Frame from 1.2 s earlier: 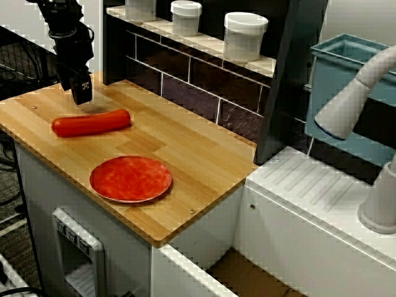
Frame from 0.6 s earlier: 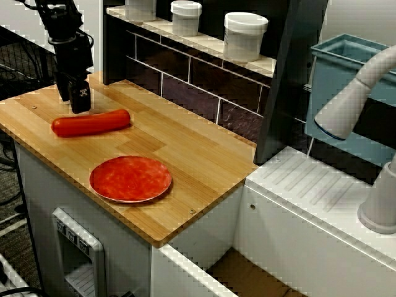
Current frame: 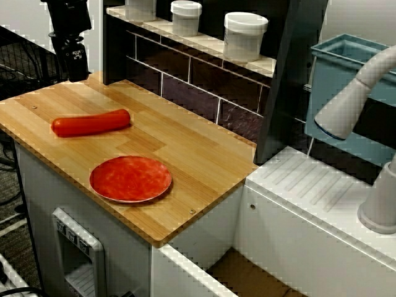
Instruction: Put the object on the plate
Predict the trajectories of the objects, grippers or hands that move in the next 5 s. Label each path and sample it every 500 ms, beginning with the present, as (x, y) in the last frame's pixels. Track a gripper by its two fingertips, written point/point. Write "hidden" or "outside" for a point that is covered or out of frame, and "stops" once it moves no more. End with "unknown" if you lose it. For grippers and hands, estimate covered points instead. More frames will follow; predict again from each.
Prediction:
red sausage: (91, 124) (91, 124) (91, 124) (92, 123) (92, 123) (86, 106) (88, 101) (102, 135) (111, 156) (114, 160) (121, 173)
black robot gripper: (79, 80)/(66, 68) (86, 99)/(74, 87) (87, 118)/(75, 105) (91, 131)/(80, 117) (93, 137)/(84, 123) (86, 120)/(77, 108) (86, 118)/(78, 105) (98, 153)/(90, 139) (106, 176)/(97, 160) (109, 180)/(100, 164) (116, 194)/(107, 177)

